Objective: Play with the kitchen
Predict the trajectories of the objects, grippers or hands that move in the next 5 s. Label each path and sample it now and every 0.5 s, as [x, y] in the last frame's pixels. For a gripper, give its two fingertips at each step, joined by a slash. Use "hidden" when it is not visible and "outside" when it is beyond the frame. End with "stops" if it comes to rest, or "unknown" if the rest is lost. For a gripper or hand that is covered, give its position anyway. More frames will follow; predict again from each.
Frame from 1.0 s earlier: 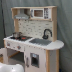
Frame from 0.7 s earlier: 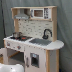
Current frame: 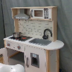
white toy oven door with window: [0, 62] [0, 62] [1, 62] [1, 62] [1, 63] [1, 63] [1, 63] [2, 64] [2, 64] stops

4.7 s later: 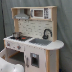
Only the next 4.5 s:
white toy oven door with window: [2, 64] [3, 64] [3, 65] [5, 65] [7, 65] [9, 65] [11, 65] [13, 64] [14, 63] [15, 63]
gripper: outside outside [1, 59]/[2, 65] [3, 60]/[4, 66] [6, 60]/[6, 66] [9, 58]/[9, 64] [11, 57]/[12, 63] [16, 56]/[15, 62] [17, 55]/[16, 61] [17, 55]/[17, 61]

